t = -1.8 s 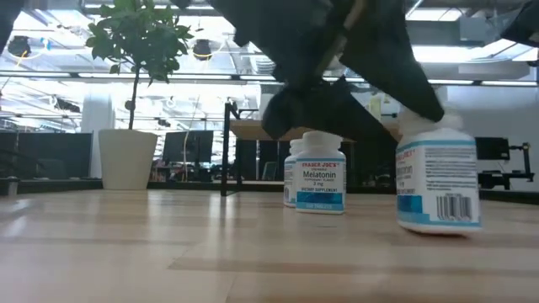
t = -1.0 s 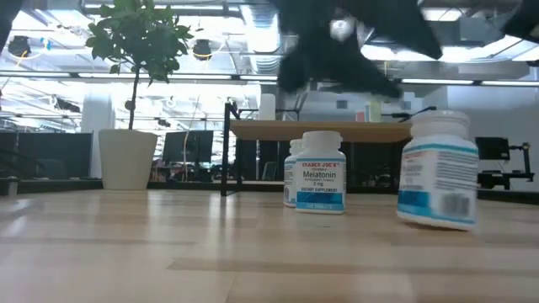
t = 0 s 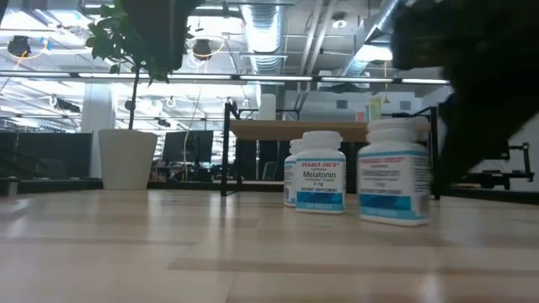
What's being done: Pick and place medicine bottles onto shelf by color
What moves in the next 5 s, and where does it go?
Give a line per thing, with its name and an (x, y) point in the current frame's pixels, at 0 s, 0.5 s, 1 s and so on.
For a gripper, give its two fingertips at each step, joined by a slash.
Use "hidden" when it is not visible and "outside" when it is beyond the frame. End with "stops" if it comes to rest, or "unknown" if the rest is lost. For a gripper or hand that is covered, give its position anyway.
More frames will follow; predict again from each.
white bottle with blue label: (394, 173) (367, 173) (363, 173) (359, 173) (356, 173) (356, 173) (356, 173) (360, 176) (373, 196) stops
white bottle with blue label: (321, 173) (318, 173) (315, 173) (313, 173) (312, 173) stops
robot's left gripper: (179, 82)/(170, 86) (172, 85)/(161, 90) (166, 115)/(164, 116) (189, 119)/(184, 117) (185, 122)/(181, 117) (187, 121)/(183, 118) (188, 121)/(182, 119) (189, 119)/(184, 117) (190, 118)/(185, 116) (192, 122)/(187, 110) (251, 126)/(254, 110)
robot's right gripper: (437, 186)/(436, 192) (394, 196)/(401, 193) (386, 198)/(394, 193) (433, 155)/(425, 155) (411, 85)/(389, 100) (361, 100)/(355, 111) (355, 107)/(351, 121) (352, 139)/(346, 144) (359, 138)/(352, 144) (430, 130)/(398, 140) outside/(467, 132)

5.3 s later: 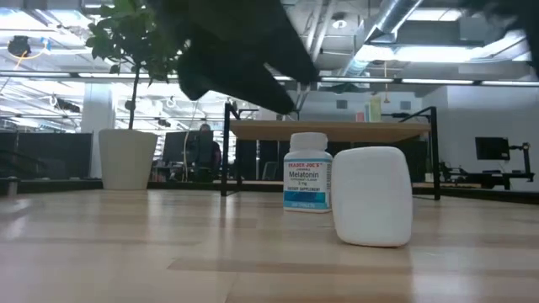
white bottle with blue label: (372, 196) (372, 196) (372, 196) (396, 200) (405, 202) stops
robot's left gripper: (293, 123)/(311, 101) (336, 155)/(372, 143) (317, 178)/(353, 168) (281, 200)/(309, 200) (274, 206)/(295, 210) (272, 205)/(290, 211) (272, 205)/(291, 210) (271, 212)/(288, 215) (290, 199)/(311, 200) (299, 200)/(313, 205) (316, 194)/(334, 195)
robot's right gripper: outside outside outside outside outside/(511, 110) (487, 160)/(440, 145) outside outside (472, 84)/(433, 113) (456, 139)/(431, 141) (432, 145)/(427, 145)

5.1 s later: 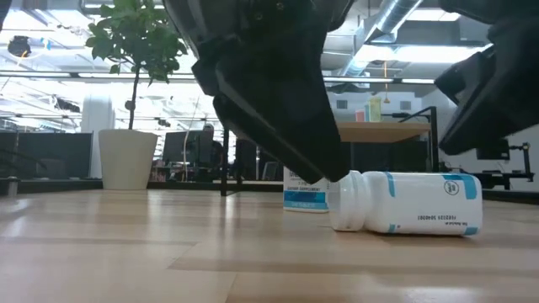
white bottle with blue label: (407, 203) (406, 202) (406, 202) (417, 200) (435, 180) (446, 169) (452, 171) stops
robot's left gripper: (319, 193)/(337, 194) (341, 186)/(364, 179) (315, 201)/(331, 202) (338, 192)/(358, 187) (375, 159)/(402, 143) (418, 95)/(452, 66) (358, 94)/(375, 70) (228, 129)/(208, 123) (184, 133)/(151, 133) (138, 129)/(101, 130) (134, 90)/(99, 87)
robot's right gripper: (436, 150)/(432, 150) (428, 158)/(427, 158) (426, 164)/(425, 164) (436, 169)/(436, 169) (457, 179)/(457, 179) (475, 189)/(474, 189) (505, 151)/(503, 151) outside outside outside outside

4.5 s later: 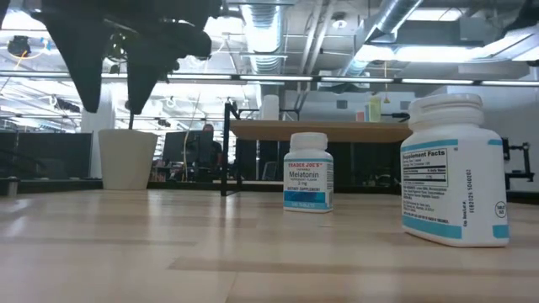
robot's left gripper: (138, 129)/(101, 130) (134, 90)/(99, 87) (146, 66)/(123, 58) (158, 54)/(134, 48) (159, 76)/(130, 69) (172, 62)/(146, 55) (171, 66)/(146, 58) (167, 74)/(143, 68) stops
robot's right gripper: outside outside outside outside outside outside outside/(466, 15) outside/(451, 22) (464, 18)/(430, 58) (456, 53)/(417, 88) (465, 109)/(423, 127)

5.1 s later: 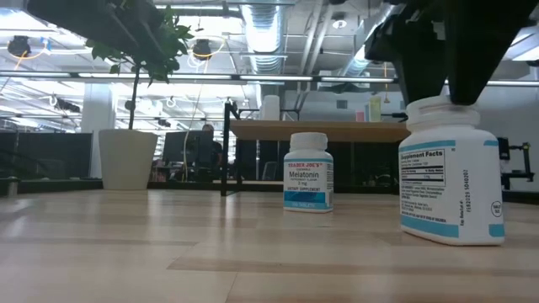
white bottle with blue label: (451, 172) (451, 172) (434, 142) (417, 111) (385, 97) (343, 93) (314, 91) (304, 95) (311, 99) (309, 101) (315, 102)
robot's right gripper: (463, 108)/(421, 126) (462, 119)/(418, 134) (454, 123)/(416, 135) (434, 111)/(413, 121) (358, 8)/(349, 26) (304, 46)/(309, 53) (320, 83)/(330, 87) (303, 80)/(313, 85) (309, 87)/(319, 91) (307, 88)/(318, 92) (312, 89)/(323, 94)

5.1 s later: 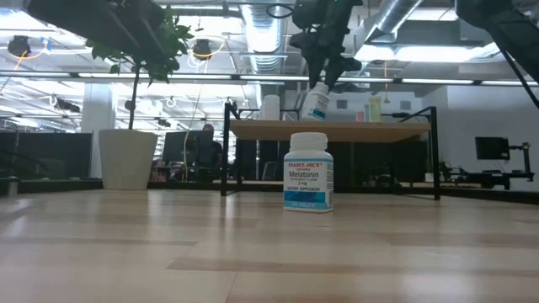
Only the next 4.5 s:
robot's right gripper: (312, 89)/(323, 93) (309, 88)/(318, 92) (310, 99)/(324, 104) (311, 89)/(325, 95) (319, 64)/(331, 71) (331, 93)/(334, 94) (315, 99)/(317, 100) (310, 100)/(310, 100) (306, 99)/(307, 99) (315, 94)/(315, 94)

